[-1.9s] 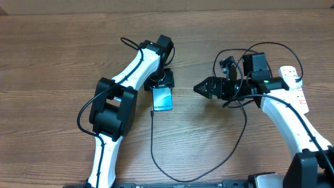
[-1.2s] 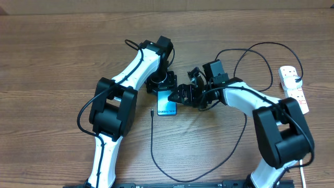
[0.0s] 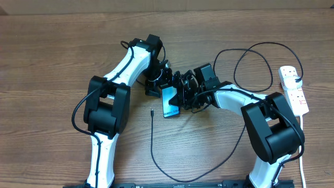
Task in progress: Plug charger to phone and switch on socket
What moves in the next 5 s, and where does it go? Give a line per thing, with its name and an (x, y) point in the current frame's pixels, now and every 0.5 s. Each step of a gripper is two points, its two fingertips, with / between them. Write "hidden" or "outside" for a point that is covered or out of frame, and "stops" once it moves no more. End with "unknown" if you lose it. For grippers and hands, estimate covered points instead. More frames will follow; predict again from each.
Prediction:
blue-screen Galaxy smartphone: (170, 98) (170, 100) (186, 98) (196, 97) (197, 96) (197, 95) (196, 94) (195, 92) (194, 92) (196, 94) (199, 98)
robot's left gripper: (162, 96)/(182, 90) (161, 94)/(180, 86) (144, 87)/(161, 77) (136, 88)/(155, 81) (132, 83)/(152, 78) stops
robot's right gripper: (171, 103)/(171, 103) (172, 104)/(172, 104) (190, 102)/(190, 102) (198, 103)/(198, 103) (200, 105)/(200, 105) (193, 101)/(202, 100) (193, 96)/(199, 95) (196, 93)/(196, 93) (195, 91)/(195, 91) (197, 93)/(197, 93) (203, 100)/(209, 99)

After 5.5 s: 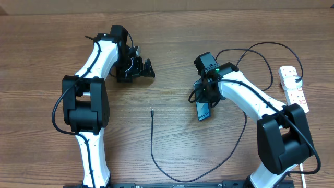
robot's right gripper: (204, 99)/(206, 99) (205, 101)/(205, 101) (202, 102)/(207, 101) (203, 101)/(207, 100) (203, 101)/(208, 100) (197, 100)/(211, 97) (192, 99)/(214, 93) (198, 102)/(211, 99) (202, 104)/(210, 102) (203, 104)/(208, 103) (205, 103)/(205, 103)

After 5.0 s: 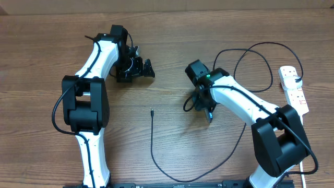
blue-screen Galaxy smartphone: (206, 103) (195, 90) (196, 82) (187, 70) (178, 59) (174, 52) (172, 46) (171, 44) (172, 42) (172, 41) (173, 39)
robot's left gripper: (132, 81)/(152, 76) (132, 81)/(152, 76) (135, 78)/(154, 72) (159, 58)/(160, 50) (168, 47)/(167, 41) (181, 42)/(181, 34) (180, 35)/(180, 32) (180, 31)/(180, 31) (180, 31)/(180, 31) (180, 33)/(180, 29) (183, 33)/(183, 31)
robot's right gripper: (205, 103)/(205, 103) (194, 91)/(194, 91) (194, 85)/(194, 85) (183, 73)/(183, 73) (175, 59)/(175, 59) (172, 55)/(172, 55) (170, 47)/(170, 47) (168, 44)/(170, 47) (168, 49)/(168, 49) (168, 48)/(168, 48) (169, 44)/(169, 44)

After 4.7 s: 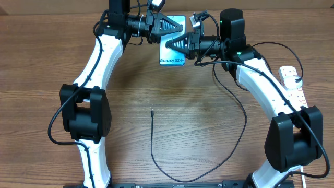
blue-screen Galaxy smartphone: (172, 40) (174, 38) (175, 39) (173, 46) (171, 63) (166, 74) (160, 79) (152, 77) (145, 75) (143, 75) (140, 76)
robot's left gripper: (180, 33)/(180, 29) (184, 33)/(184, 32) (185, 33)/(185, 33) (183, 40)/(183, 40) (178, 60)/(178, 60) (170, 74)/(170, 74) (167, 75)/(167, 75) (152, 71)/(152, 71) (149, 71)/(149, 71) (146, 70)/(146, 70) (145, 71)/(145, 71)
robot's right gripper: (169, 46)/(169, 46) (170, 44)/(170, 44) (168, 42)/(173, 52) (183, 48)/(190, 58) (186, 62)/(196, 71) (197, 74)/(215, 80) (211, 88)/(211, 88) (193, 96)/(193, 96) (156, 117)/(156, 117) (147, 135)/(147, 135) (162, 137)/(162, 137)

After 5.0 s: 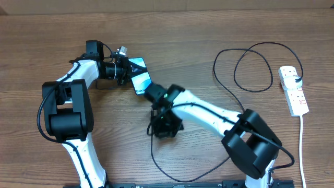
blue-screen Galaxy smartphone: (140, 76) (138, 76) (135, 75) (128, 73) stops
robot's left gripper: (145, 71)/(145, 71) (145, 71)/(145, 71) (136, 68)/(136, 68) (132, 67)/(132, 67) stops
robot's right gripper: (162, 137)/(162, 137) (152, 127)/(160, 124) (146, 113)/(157, 111) (152, 115)/(158, 114) (158, 113)/(158, 113) (194, 90)/(194, 90) (186, 93)/(196, 91) (185, 94)/(200, 93) (195, 93)/(201, 95) (192, 96)/(199, 98) (192, 95)/(198, 97)

